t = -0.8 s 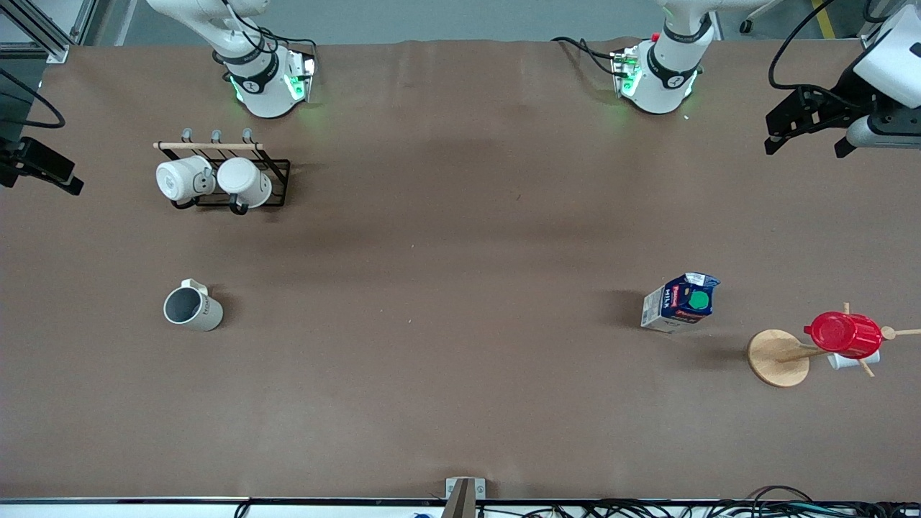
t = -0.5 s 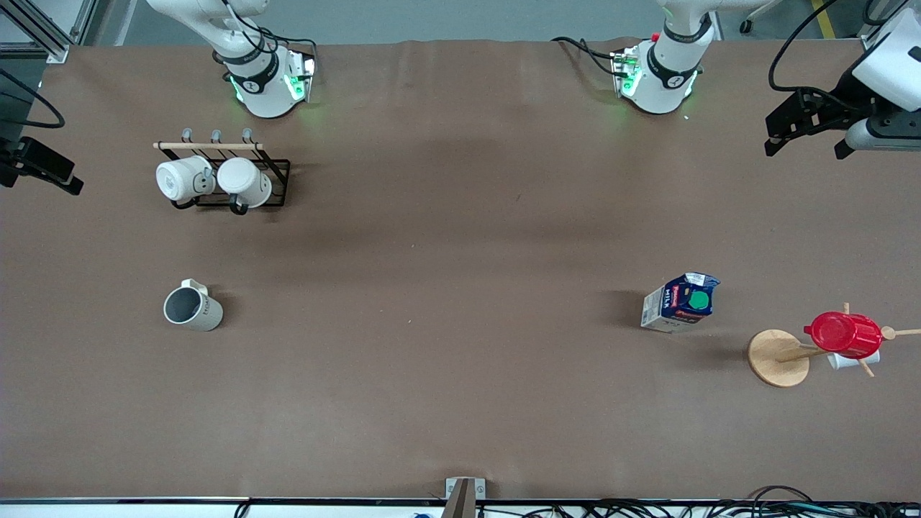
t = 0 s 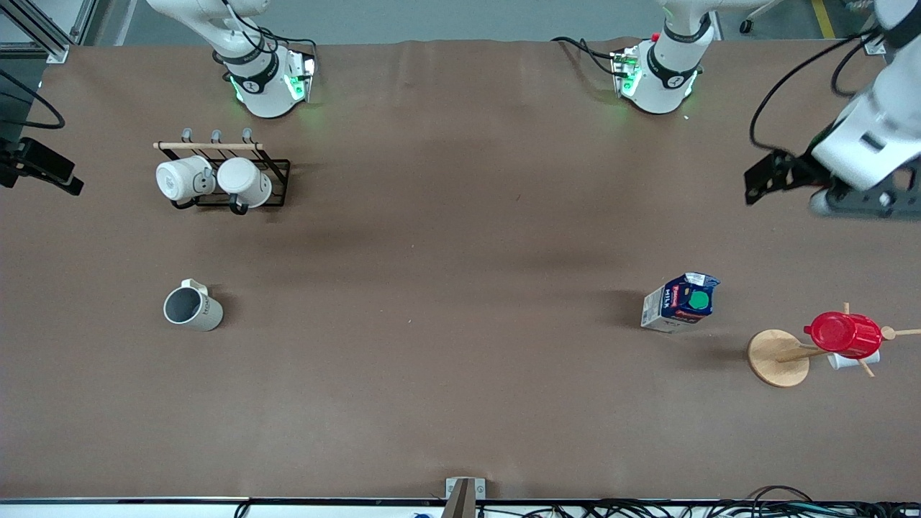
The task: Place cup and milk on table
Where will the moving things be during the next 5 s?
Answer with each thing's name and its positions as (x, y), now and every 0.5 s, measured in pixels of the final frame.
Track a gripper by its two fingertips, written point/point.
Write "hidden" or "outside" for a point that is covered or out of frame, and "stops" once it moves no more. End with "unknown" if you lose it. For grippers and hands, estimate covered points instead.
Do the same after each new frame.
grey mug: (191, 307) (191, 307) (191, 307) (192, 306) (199, 303) (207, 300) (275, 290) (373, 281) (421, 279) (439, 280) (456, 281)
blue milk carton: (679, 302) (679, 302) (679, 302) (680, 302) (688, 303) (696, 305) (673, 299) (626, 287) (584, 279) (546, 277) (511, 275)
robot's left gripper: (750, 200)/(811, 203) (704, 267)/(755, 271) (678, 294)/(724, 298) (678, 292)/(715, 296) (684, 293)/(702, 295) (704, 293)/(722, 295) (683, 288)/(701, 289) (631, 273)/(649, 272) (580, 259)/(598, 257) (533, 263)/(549, 259) (512, 265)/(528, 261)
robot's right gripper: (18, 183)/(79, 190) (70, 244)/(124, 241) (99, 303)/(145, 293) (141, 320)/(182, 307) (162, 317)/(187, 310) (183, 310)/(184, 310) (235, 297)/(237, 297) (361, 276)/(363, 276) (425, 283)/(427, 283) (436, 280)/(437, 280) (439, 280)/(441, 280)

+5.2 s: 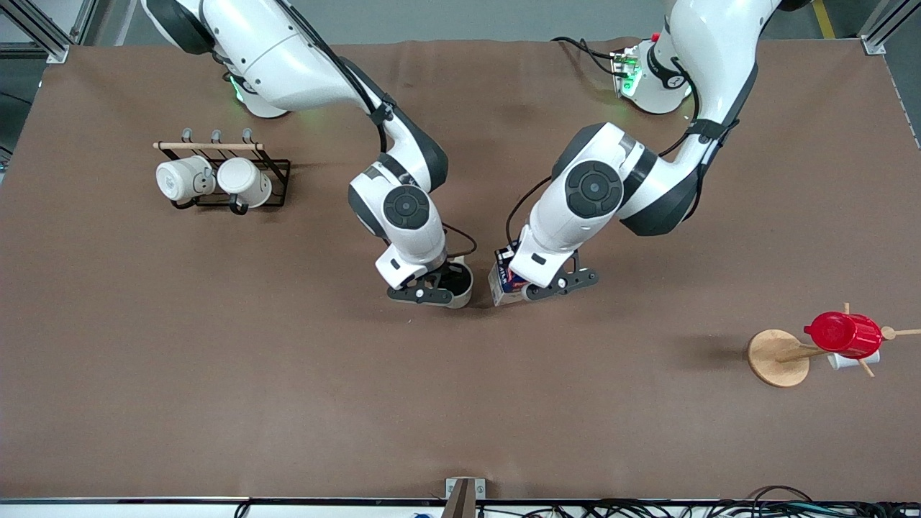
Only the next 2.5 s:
robot's left gripper: (511, 265)/(528, 261) (501, 262)/(521, 257) (491, 261)/(513, 256) (479, 268)/(519, 260) (590, 282)/(639, 266) (732, 227)/(798, 221)
robot's right gripper: (434, 282)/(438, 282) (383, 273)/(418, 279) (227, 267)/(273, 286) (63, 202)/(115, 225) (14, 190)/(70, 202) (18, 192)/(75, 202)

